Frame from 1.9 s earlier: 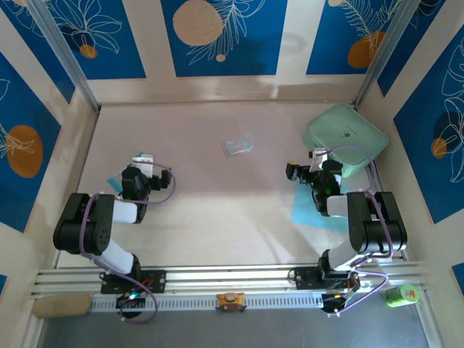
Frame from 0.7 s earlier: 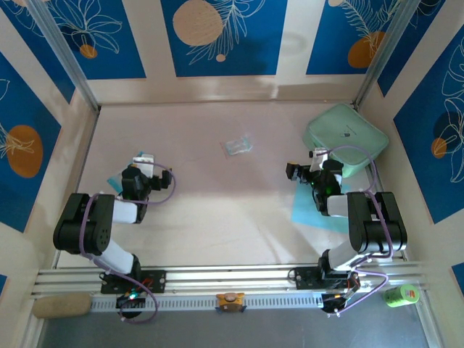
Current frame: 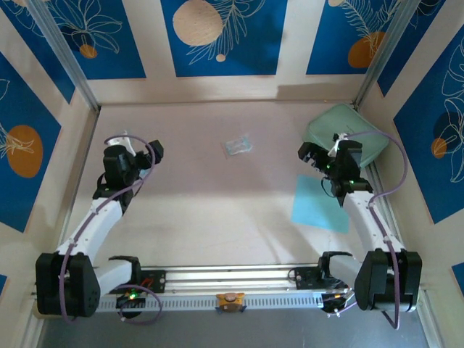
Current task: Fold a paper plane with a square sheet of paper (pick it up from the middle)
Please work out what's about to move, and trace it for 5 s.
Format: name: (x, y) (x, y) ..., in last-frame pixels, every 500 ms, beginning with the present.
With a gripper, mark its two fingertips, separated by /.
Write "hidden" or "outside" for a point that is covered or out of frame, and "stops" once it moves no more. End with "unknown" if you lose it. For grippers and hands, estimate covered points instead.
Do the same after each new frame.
light blue square paper sheet: (321, 203) (321, 203) (305, 204) (288, 204) (275, 206) (262, 209) (249, 212) (244, 213) (238, 210) (229, 207) (230, 207)
robot's left gripper: (133, 152)/(155, 143) (154, 174)/(169, 163) (156, 176)/(171, 165) (172, 183)/(192, 180) (164, 180)/(188, 179) (160, 182)/(184, 179) (159, 185)/(181, 181) (170, 185)/(190, 180) (166, 185)/(188, 179) (171, 184)/(192, 178) (199, 196)/(220, 195)
robot's right gripper: (305, 148)/(326, 159) (299, 180)/(316, 197) (287, 189)/(304, 205) (249, 189)/(267, 204) (264, 184)/(283, 196) (256, 191)/(275, 203) (234, 193)/(251, 208) (228, 193)/(246, 207) (232, 195)/(251, 207) (221, 188)/(239, 201) (256, 183)/(273, 198)

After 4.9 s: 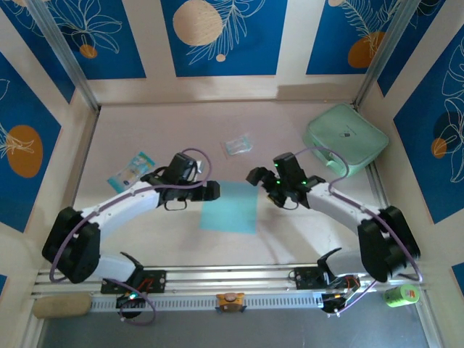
robot's left gripper: (196, 194)/(217, 193) (215, 203)/(238, 206) (215, 200)/(238, 204) (214, 202)/(238, 206) (214, 200)/(238, 205) (215, 200)/(240, 204) (215, 203)/(239, 207) (215, 203)/(239, 207) (216, 203)/(238, 206) (218, 203)/(236, 206) (216, 201)/(240, 204)
robot's right gripper: (250, 180)/(268, 195) (272, 188)/(288, 204) (266, 188)/(282, 203) (265, 190)/(281, 205) (265, 191)/(282, 206) (265, 191)/(282, 206) (265, 191)/(282, 206) (266, 191)/(282, 206) (266, 192)/(283, 207) stops

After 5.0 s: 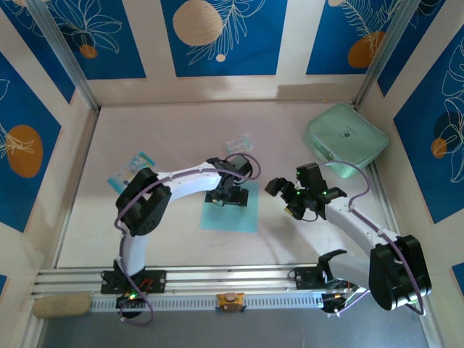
light blue square paper sheet: (231, 206) (231, 206) (231, 206) (231, 205) (234, 203) (238, 196) (242, 190) (243, 191) (243, 200) stops
robot's left gripper: (216, 201)/(240, 204) (217, 204)/(242, 206) (217, 205)/(240, 208) (219, 205)/(240, 207) (223, 205)/(232, 206) (228, 196)/(235, 195) (233, 188)/(237, 185) (236, 191)/(240, 188) (236, 202)/(240, 198) (233, 203)/(242, 199) (223, 205)/(238, 201)
robot's right gripper: (269, 191)/(286, 207) (269, 191)/(286, 207) (269, 191)/(286, 207) (269, 190)/(286, 207) (269, 188)/(286, 204) (268, 184)/(285, 200) (265, 177)/(282, 192) (260, 174)/(276, 187) (259, 177)/(275, 189) (259, 182)/(275, 193) (258, 183)/(273, 194)

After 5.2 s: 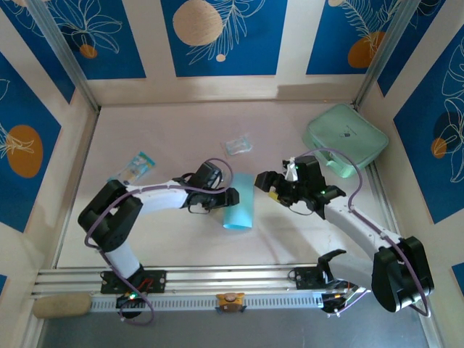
robot's right gripper: (255, 183)/(269, 193) (249, 190)/(263, 199) (247, 191)/(260, 199) (246, 192)/(257, 200) (251, 193)/(260, 199) (249, 198)/(252, 200) (242, 201)/(242, 202) (243, 205)/(243, 205) (247, 207)/(247, 207) stops

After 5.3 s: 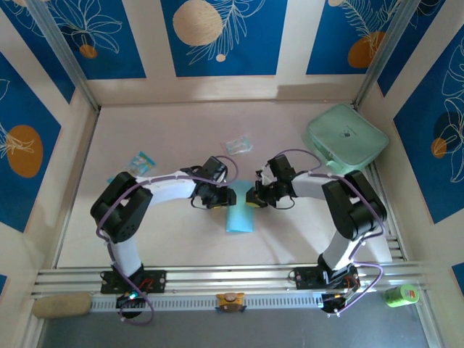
robot's right gripper: (246, 202)/(247, 202) (258, 194)/(261, 195) (259, 193)/(261, 195) (258, 195)/(260, 197) (258, 196)/(261, 198) (258, 196)/(261, 198) (258, 196)/(261, 198) (258, 196)/(261, 198) (258, 196)/(261, 198) (257, 197)/(259, 199) (251, 204)/(251, 204)

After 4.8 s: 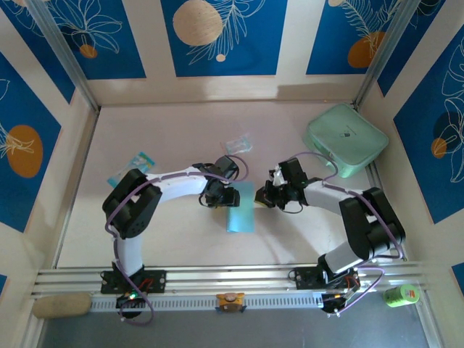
robot's right gripper: (255, 200)/(256, 200) (247, 204)/(247, 204) (247, 206)/(247, 206) (246, 206)/(248, 206) (256, 199)/(257, 200) stops

